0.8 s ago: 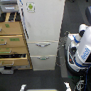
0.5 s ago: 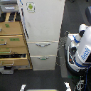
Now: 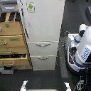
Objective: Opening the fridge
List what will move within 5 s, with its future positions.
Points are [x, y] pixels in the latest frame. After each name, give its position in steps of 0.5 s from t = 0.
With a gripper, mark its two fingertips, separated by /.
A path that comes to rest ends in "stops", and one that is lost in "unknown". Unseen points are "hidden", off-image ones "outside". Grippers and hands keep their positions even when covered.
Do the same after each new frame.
robot's right gripper: [29, 82]/[34, 90] [32, 73]/[37, 80] [34, 65]/[39, 71] [33, 55]/[38, 60] [30, 48]/[36, 52] [25, 40]/[32, 42] [22, 33]/[29, 35] [22, 26]/[29, 27] [23, 26]/[29, 27] [22, 25]/[29, 26] [23, 28]/[28, 29]

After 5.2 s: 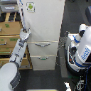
white fridge door: [42, 19] [42, 19] [42, 19] [42, 19] [41, 22] [41, 24] [41, 24] [41, 25] [42, 26] [42, 26] [54, 36]
robot's right gripper: [24, 28]/[28, 29] [24, 28]/[27, 29] [24, 29]/[26, 29] [24, 30]/[26, 30] [25, 35]/[26, 36] [24, 35]/[25, 36] [20, 34]/[20, 35] [13, 56]/[13, 56] [16, 45]/[18, 47] [24, 41]/[27, 44] [38, 50]/[41, 58]

